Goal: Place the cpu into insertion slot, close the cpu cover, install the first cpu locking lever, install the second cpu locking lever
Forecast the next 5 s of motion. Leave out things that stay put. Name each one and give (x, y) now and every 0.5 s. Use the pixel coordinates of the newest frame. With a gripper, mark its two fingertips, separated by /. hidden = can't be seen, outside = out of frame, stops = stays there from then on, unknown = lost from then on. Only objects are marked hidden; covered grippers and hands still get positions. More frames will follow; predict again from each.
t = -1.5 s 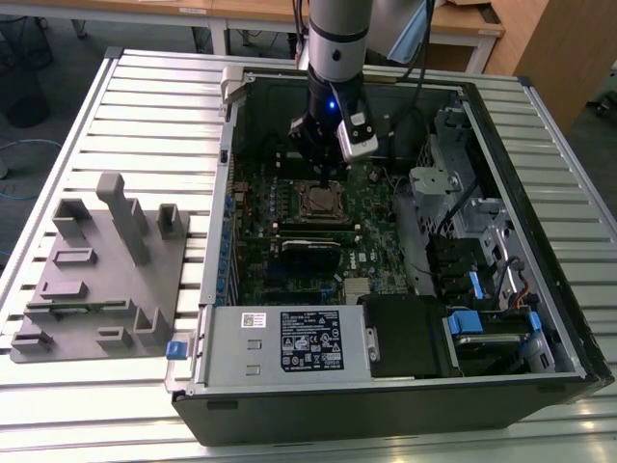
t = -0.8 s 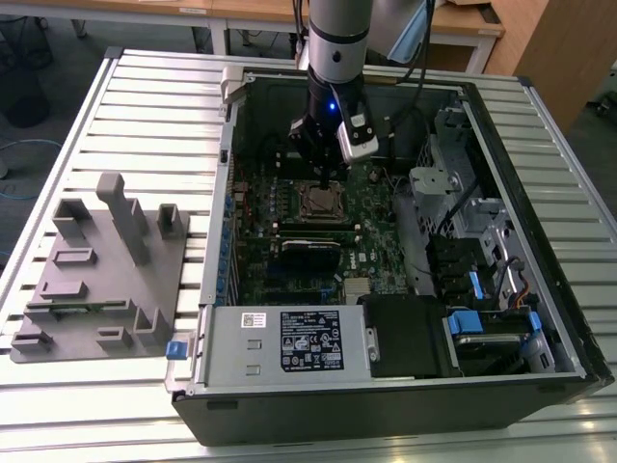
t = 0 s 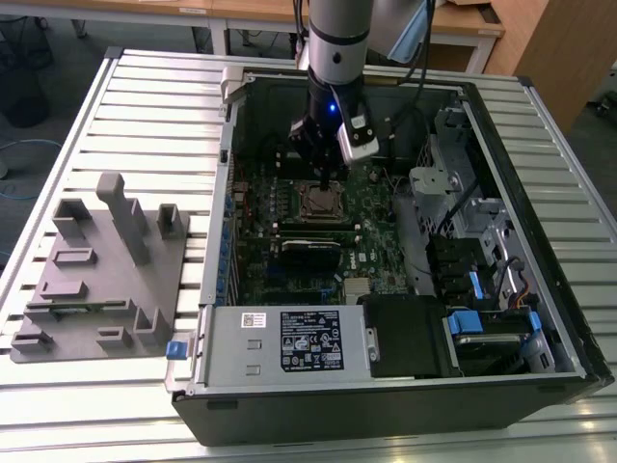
black robot gripper: (322, 191)/(327, 191) (322, 195)/(327, 195) (322, 199)/(327, 199) (323, 202)/(328, 202) (323, 206)/(328, 206) stops

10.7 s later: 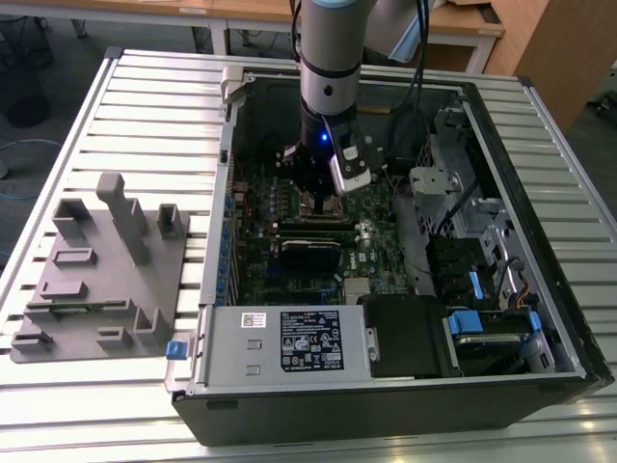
black robot gripper: (316, 214)/(321, 214) (316, 215)/(320, 215) (315, 215)/(320, 215) (314, 216)/(319, 216) (313, 216)/(318, 216) (312, 217)/(317, 217) (311, 217)/(316, 217) (309, 218)/(314, 218) (308, 219)/(313, 219) stops

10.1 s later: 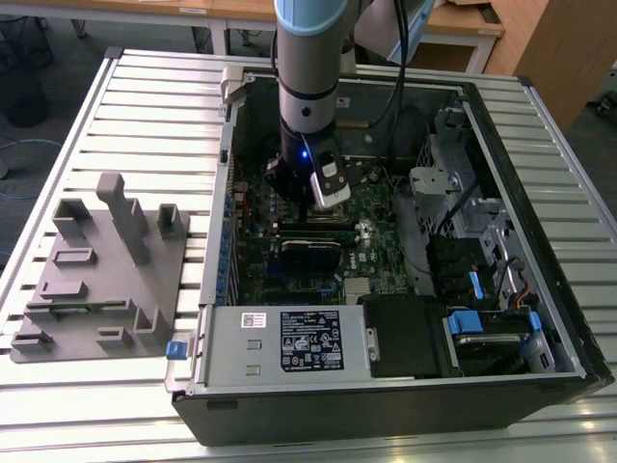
metal CPU locking lever: (321, 220) (321, 220) (321, 220) (321, 220) (321, 220) (323, 210) stops
black robot gripper: (300, 223)/(305, 223) (300, 223)/(305, 223) (300, 222)/(305, 222) (300, 222)/(305, 222) (300, 222)/(305, 222) (300, 221)/(305, 221) (300, 219)/(305, 219) (300, 213)/(305, 213) (300, 205)/(305, 205) (301, 196)/(305, 196) (302, 190)/(307, 190)

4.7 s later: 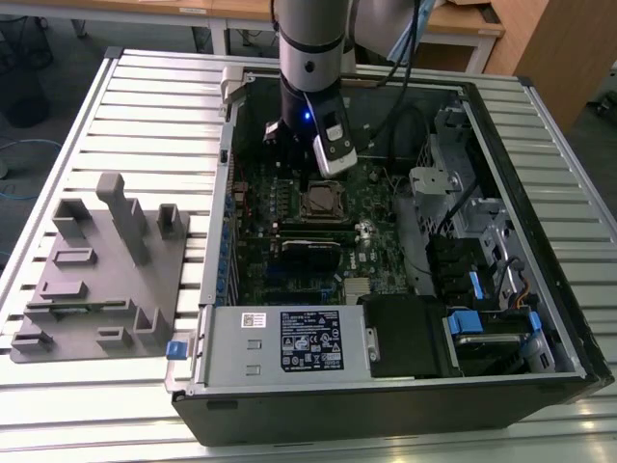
black robot gripper: (301, 192)/(306, 192) (303, 189)/(308, 189) (307, 187)/(312, 187) (313, 188)/(318, 188) (314, 193)/(318, 193) (314, 198)/(319, 198) (314, 203)/(319, 203) (314, 207)/(319, 207) (313, 210)/(318, 210) (312, 214)/(317, 214) (311, 217)/(315, 217)

